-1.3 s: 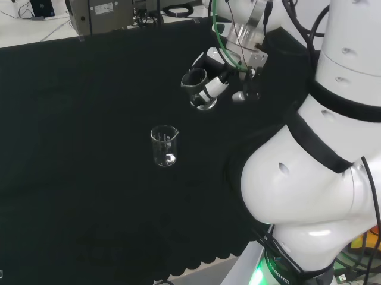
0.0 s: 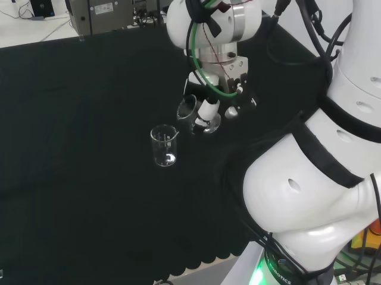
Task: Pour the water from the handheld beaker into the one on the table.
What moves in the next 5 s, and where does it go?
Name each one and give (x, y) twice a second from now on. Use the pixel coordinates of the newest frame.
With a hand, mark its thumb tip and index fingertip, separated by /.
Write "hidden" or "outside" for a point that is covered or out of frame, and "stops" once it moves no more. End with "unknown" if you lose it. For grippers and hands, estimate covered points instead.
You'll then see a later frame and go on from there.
clear glass beaker: (198, 115) (196, 116) (189, 115) (188, 117) (190, 119) (192, 121) (191, 121) (189, 120) (187, 118) hidden hidden
white and black robot hand: (196, 130)/(186, 99) (194, 132)/(183, 101) (188, 131)/(175, 102) (188, 133)/(174, 103) (189, 135)/(175, 105) (191, 137)/(177, 107) (190, 137)/(176, 107) (188, 136)/(175, 107) (187, 135)/(173, 107) (185, 134)/(171, 107) (184, 133)/(169, 108)

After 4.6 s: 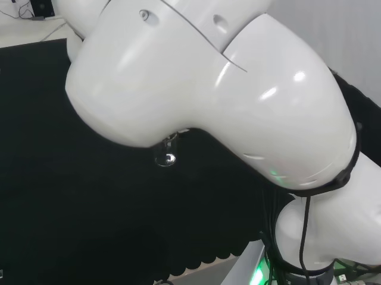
robot's hand: (179, 126) (178, 126) (179, 126) (179, 125) (178, 124) (177, 124) (177, 124) (177, 124) (176, 124) (175, 120) (172, 114)

